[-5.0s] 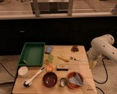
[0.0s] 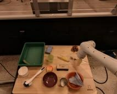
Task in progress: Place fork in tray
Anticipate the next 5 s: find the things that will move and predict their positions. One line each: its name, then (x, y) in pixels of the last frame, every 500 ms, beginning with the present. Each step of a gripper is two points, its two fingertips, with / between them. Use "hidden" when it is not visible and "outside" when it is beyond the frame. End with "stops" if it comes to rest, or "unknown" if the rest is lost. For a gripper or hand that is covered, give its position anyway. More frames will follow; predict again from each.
robot's right gripper: (77, 66)/(76, 55) (77, 66)/(76, 55) (76, 66)/(76, 56) (76, 66)/(75, 56) (76, 67)/(75, 57) (75, 67)/(75, 57) (75, 67)/(74, 57) (75, 67)/(74, 58) (74, 63)/(74, 60) (75, 64)/(75, 58) (77, 65)/(77, 56)

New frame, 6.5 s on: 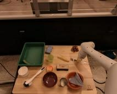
metal fork: (78, 61) (77, 61) (77, 61) (76, 61) (76, 61) (75, 61) stops
robot's right gripper: (78, 62)/(78, 61) (78, 62)/(78, 61) (78, 58)/(78, 58) (78, 57)/(78, 55) (77, 59)/(76, 53) (76, 60)/(75, 53) (76, 60)/(75, 53) (76, 60)/(75, 53) (75, 63)/(74, 52) (74, 64)/(74, 54) (74, 66)/(74, 57)

